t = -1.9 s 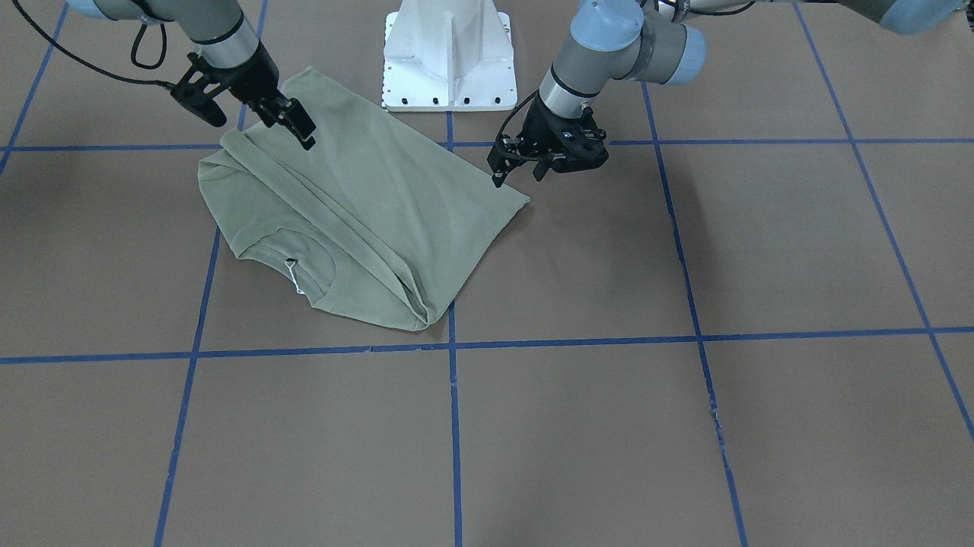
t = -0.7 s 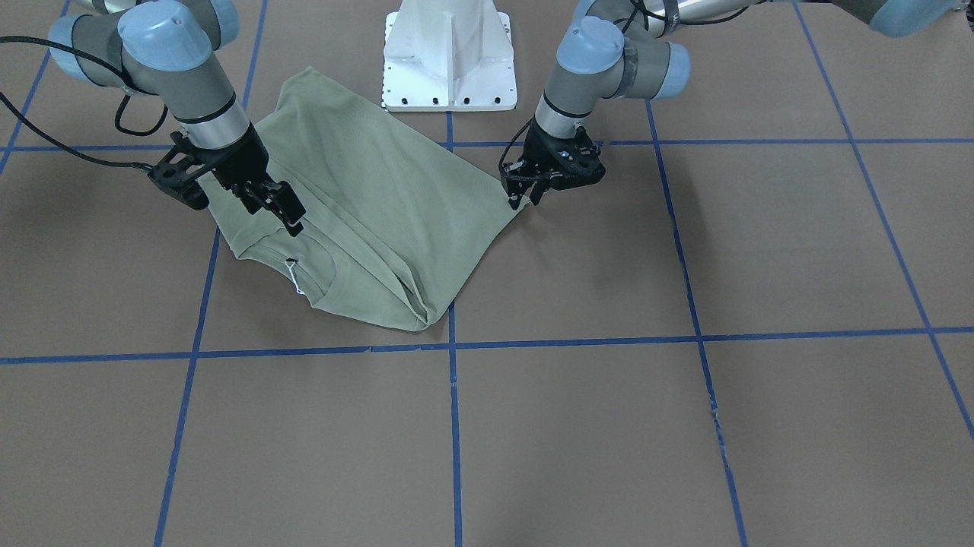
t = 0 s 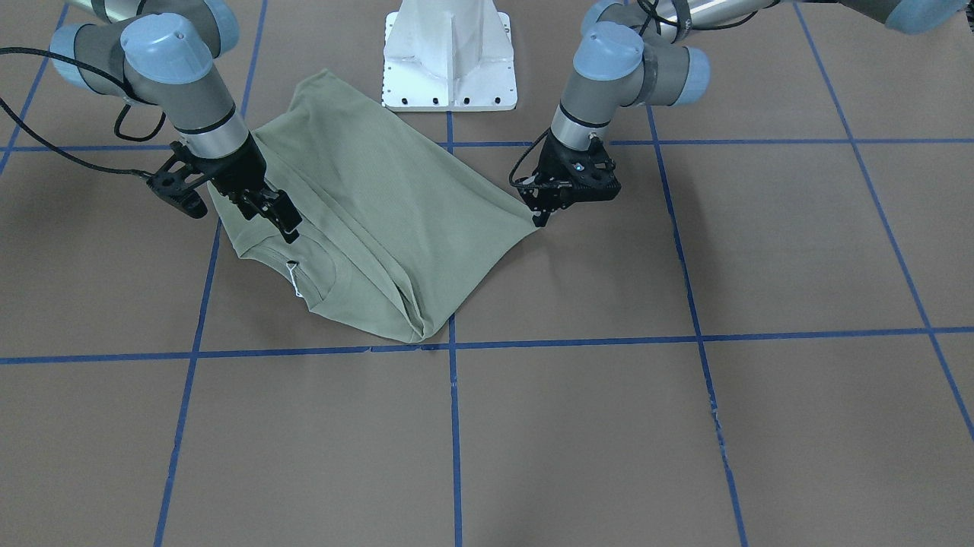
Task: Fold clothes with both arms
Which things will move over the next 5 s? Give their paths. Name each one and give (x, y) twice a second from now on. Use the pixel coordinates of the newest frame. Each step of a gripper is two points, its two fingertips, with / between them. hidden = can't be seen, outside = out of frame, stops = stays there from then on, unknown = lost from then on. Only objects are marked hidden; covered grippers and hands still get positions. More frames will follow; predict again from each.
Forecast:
green t-shirt: (367, 211) (397, 256) (427, 301) (441, 322) stops
robot's left gripper: (539, 225)/(538, 225) (575, 312)/(573, 313) (563, 434)/(562, 435) (578, 435)/(560, 435) (608, 355)/(574, 352) (619, 342)/(586, 340) stops
robot's right gripper: (293, 240)/(256, 219) (292, 243)/(254, 222) (293, 244)/(255, 225) (307, 243)/(268, 226) (384, 220)/(340, 210) (419, 188)/(367, 186) (420, 177)/(375, 189) (404, 181)/(380, 193) (411, 172)/(389, 184) (413, 166)/(391, 179) (407, 169)/(397, 175)

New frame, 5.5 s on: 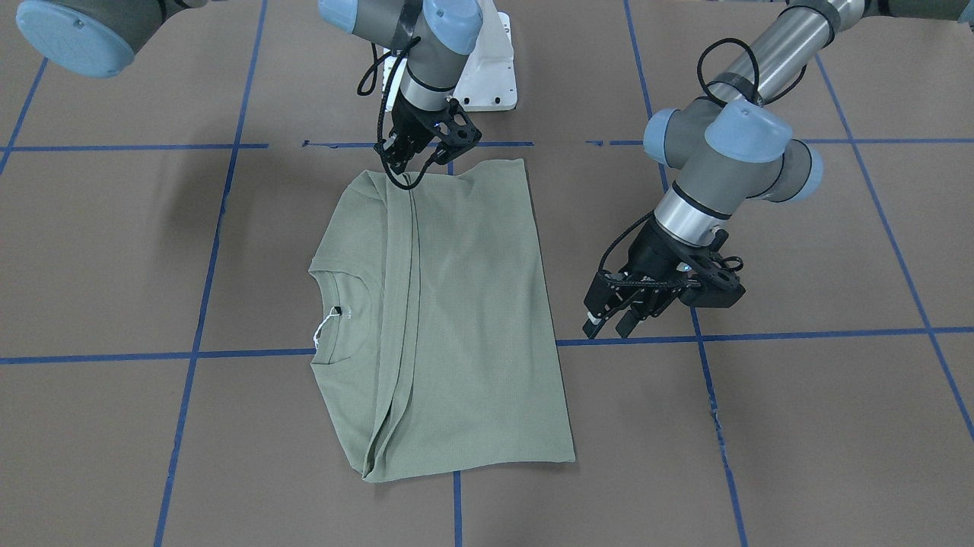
robot's left gripper: (618, 335)/(588, 335) (614, 331)/(583, 331) (612, 329)/(581, 329) (612, 329)/(581, 329) (612, 329)/(581, 329) (611, 329)/(581, 329) (610, 328)/(580, 327) (610, 327)/(579, 327) (609, 327)/(579, 326) (599, 319)/(569, 319) (545, 227)/(520, 229)
robot's right gripper: (397, 171)/(396, 172) (350, 164)/(349, 164) (348, 160)/(328, 166) (380, 167)/(330, 168) (378, 190)/(338, 177) (365, 200)/(334, 184) (363, 201)/(337, 187) (365, 198)/(342, 186) (356, 194)/(352, 192) (358, 185)/(357, 184) (361, 179)/(359, 178)

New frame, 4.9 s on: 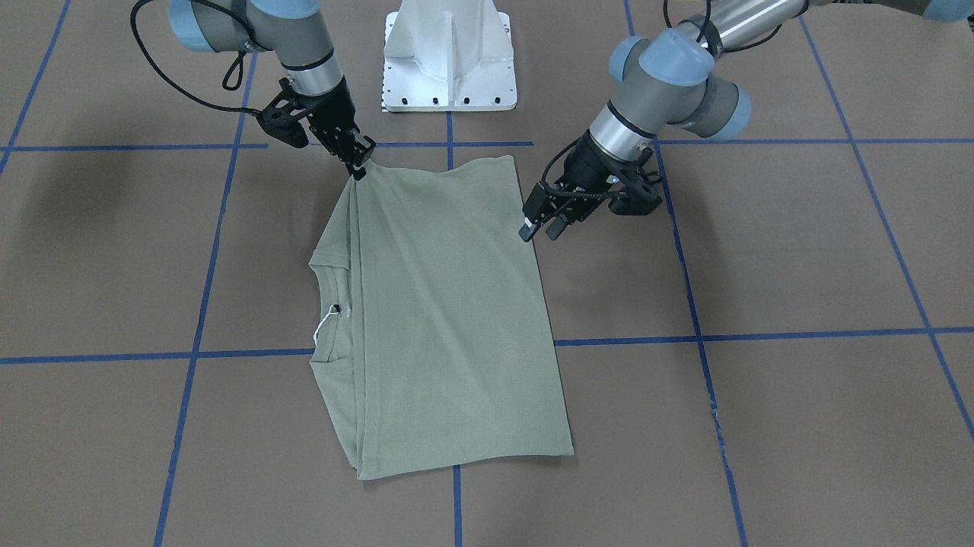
green t-shirt: (440, 318) (440, 318) (440, 317) (440, 315) (440, 312) (438, 290) (435, 269) (435, 293) (435, 317) (435, 325) (435, 329)
robot's left gripper: (548, 239)/(523, 241) (526, 182)/(501, 185) (518, 167)/(494, 171) (514, 164)/(494, 167) (505, 165)/(504, 166) (520, 139)/(519, 139) (510, 114)/(510, 114) (525, 192)/(524, 192) (545, 279)/(545, 279) (551, 332)/(550, 332) (599, 382)/(573, 386)
robot's right gripper: (361, 179)/(359, 178) (361, 179)/(359, 178) (360, 179)/(358, 178) (360, 179)/(358, 178) (360, 179)/(358, 178) (363, 150)/(361, 150) (362, 124)/(360, 123) (349, 201)/(347, 200) (342, 307)/(340, 305) (350, 360)/(347, 358) (322, 425)/(287, 410)

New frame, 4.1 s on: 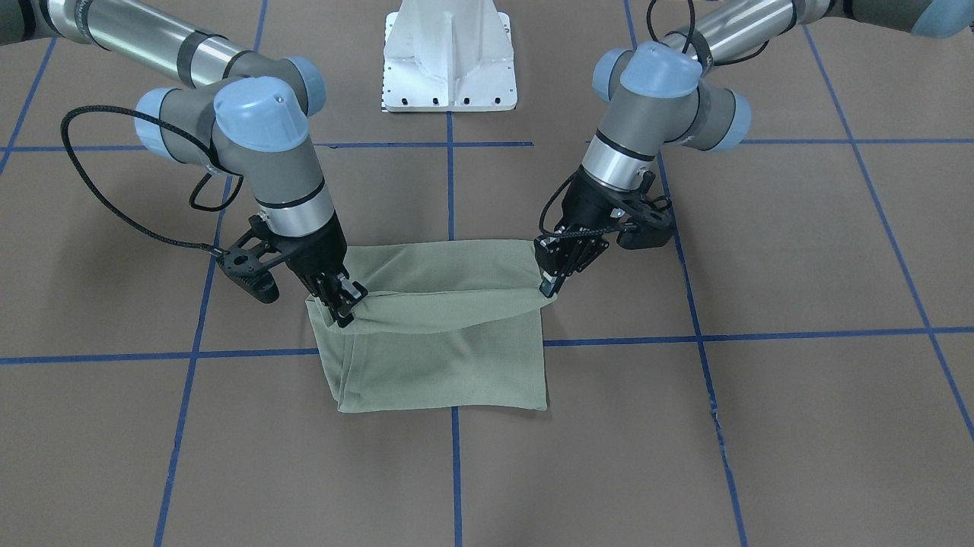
robot's left gripper: (547, 294)/(546, 294) (555, 344)/(554, 344) (615, 386)/(578, 391) (728, 392)/(667, 383) (933, 349)/(862, 328) outside outside outside outside/(970, 251) outside outside
robot's right gripper: (345, 322)/(343, 321) (348, 373)/(345, 371) (301, 436)/(256, 418) (132, 455)/(65, 444) outside outside outside outside outside outside outside

